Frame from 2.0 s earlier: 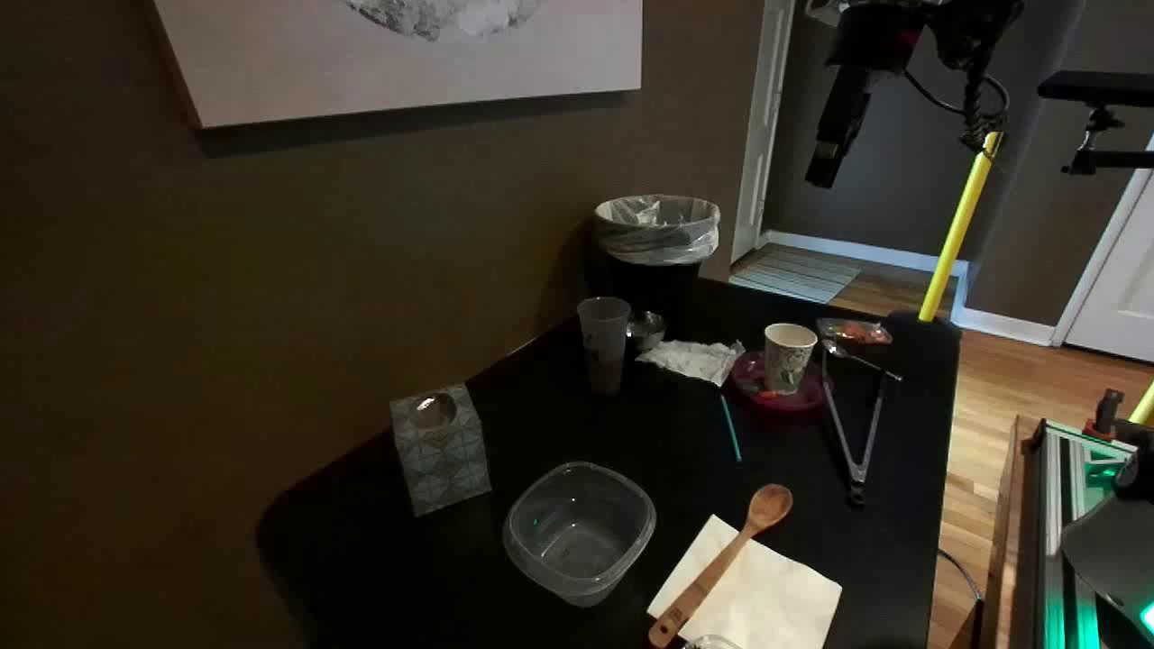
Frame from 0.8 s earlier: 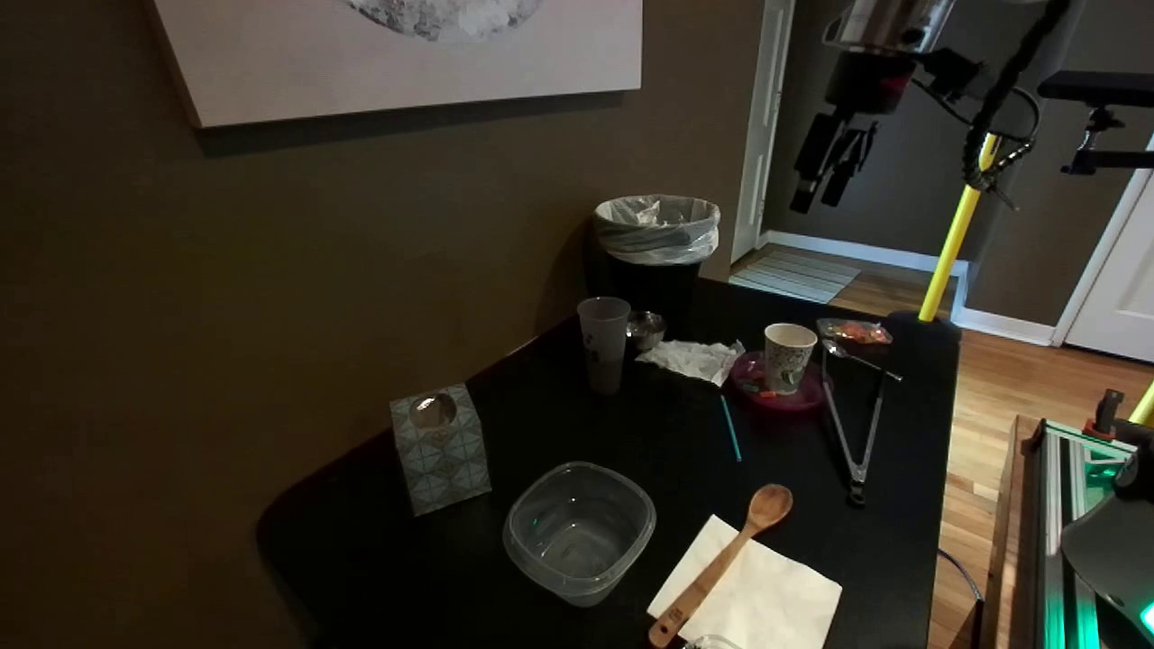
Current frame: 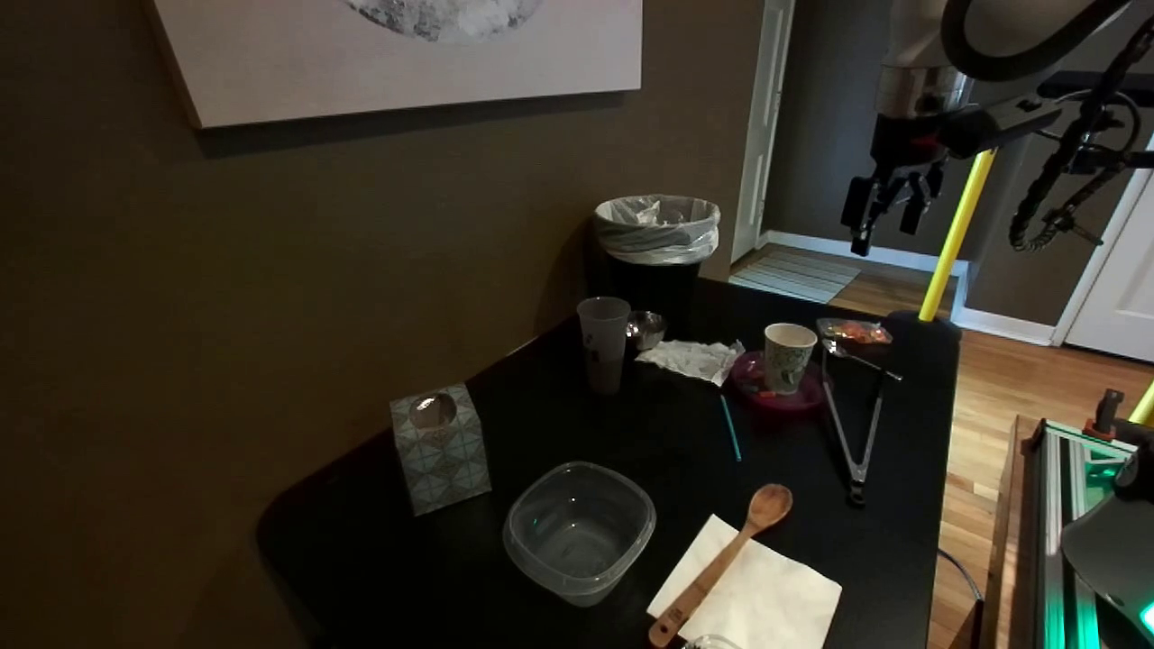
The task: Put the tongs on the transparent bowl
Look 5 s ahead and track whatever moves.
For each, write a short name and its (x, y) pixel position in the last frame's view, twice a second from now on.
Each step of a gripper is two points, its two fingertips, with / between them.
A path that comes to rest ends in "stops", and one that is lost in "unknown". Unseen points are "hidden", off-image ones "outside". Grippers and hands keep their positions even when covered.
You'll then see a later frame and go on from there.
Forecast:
gripper: (905, 232)/(861, 253) (924, 268)/(866, 285) (964, 326)/(898, 346) (963, 334)/(895, 352) (934, 374)/(861, 370) (912, 400)/(844, 386) (904, 403)/(838, 387) (896, 399)/(836, 384) (896, 405)/(836, 390) (885, 391)/(829, 376) (901, 411)/(845, 401)

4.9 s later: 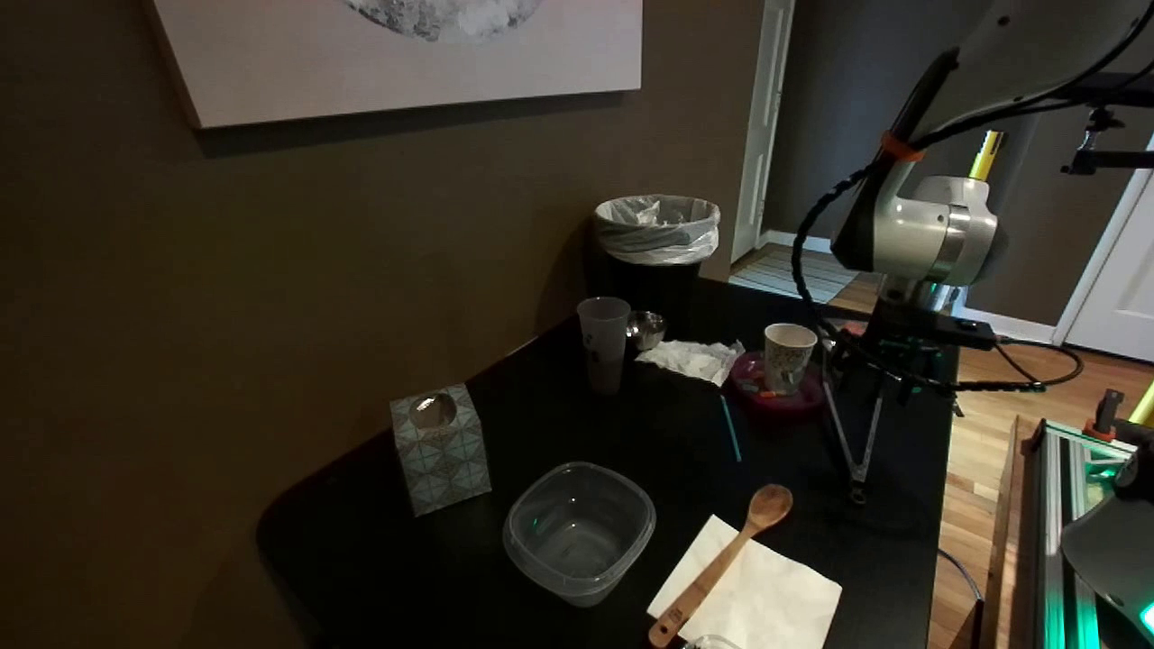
gripper: (896, 402)/(840, 391) (913, 434)/(854, 423) (913, 449)/(851, 433) (894, 450)/(833, 430) (879, 452)/(820, 432) (874, 447)/(818, 429) (882, 440)/(825, 423) (878, 440)/(821, 421) (867, 439)/(812, 420) (859, 441)/(817, 427) (838, 431)/(820, 425)

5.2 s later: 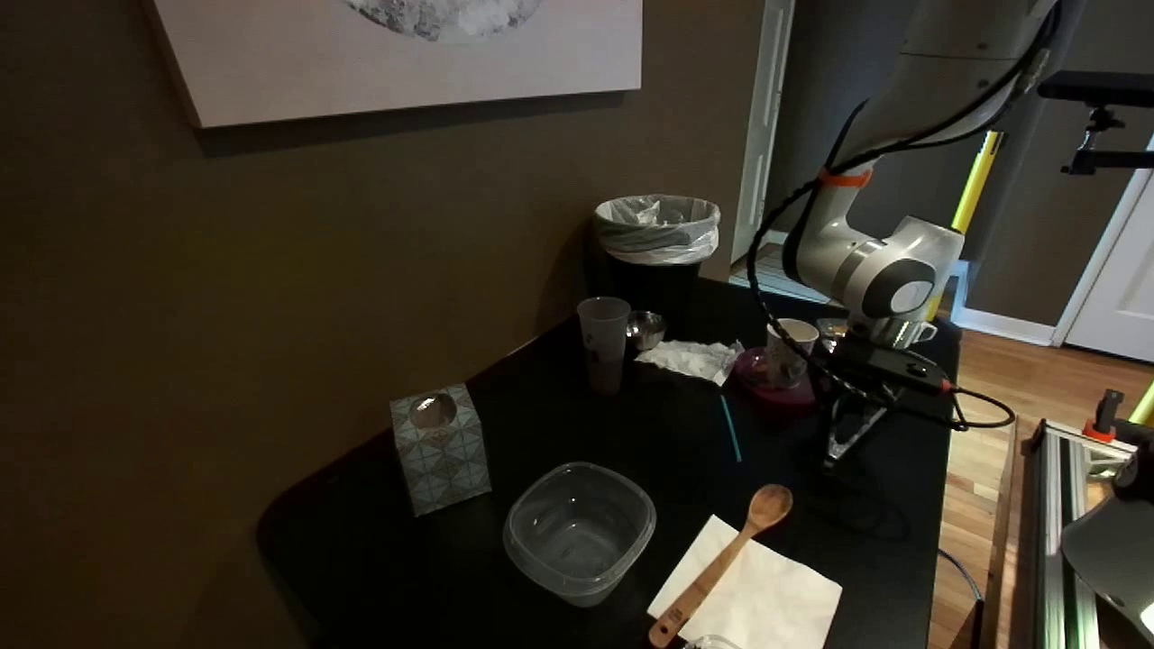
metal tongs with black tips: (855, 402) (861, 389) (867, 377) (859, 347) (844, 321) (830, 297) (823, 285) (820, 296) (817, 306) (804, 351) (792, 395)
gripper: (830, 424)/(822, 421) (835, 408)/(828, 405) (842, 397)/(835, 395) (838, 354)/(830, 352) (824, 334)/(817, 332) (802, 311)/(796, 310) (824, 294)/(818, 293) (818, 300)/(813, 300) (827, 332)/(825, 333) (834, 343)/(833, 344) (838, 438)/(844, 445)

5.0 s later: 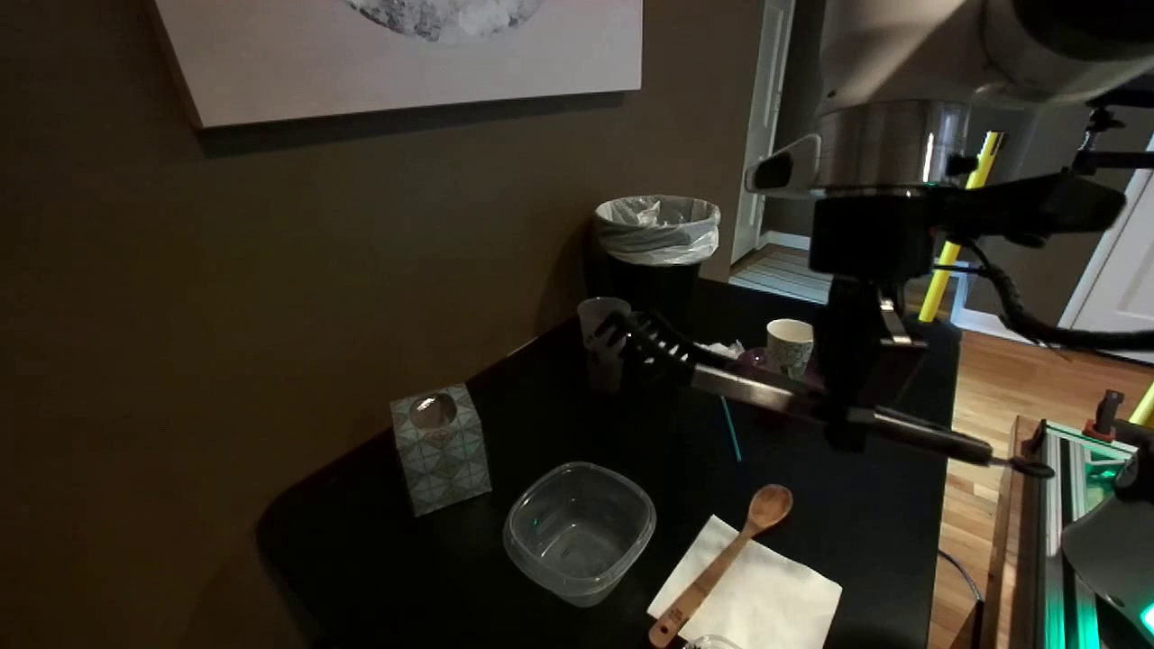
metal tongs with black tips: (792, 395) (724, 450) (656, 506) (571, 527) (517, 508) (511, 501) (517, 497) (524, 493) (525, 498) (525, 504) (525, 511)
gripper: (838, 438)/(844, 445) (818, 577)/(831, 593) (801, 571)/(813, 587) (653, 588)/(659, 604) (563, 551)/(565, 563) (562, 554)/(563, 566) (545, 501)/(546, 512) (574, 502)/(577, 511) (570, 528)/(574, 537) (586, 521)/(590, 529) (584, 518)/(589, 525)

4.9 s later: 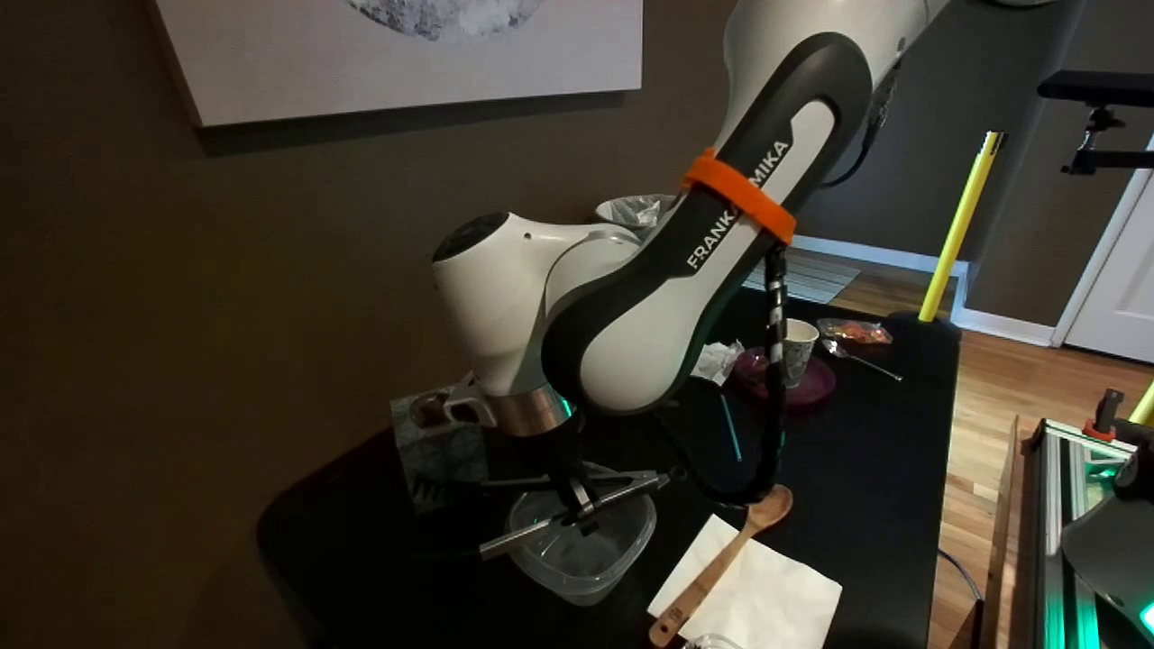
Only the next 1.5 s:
gripper: (584, 517)/(589, 525) (588, 524)/(593, 531) (579, 512)/(599, 543) (541, 478)/(573, 531)

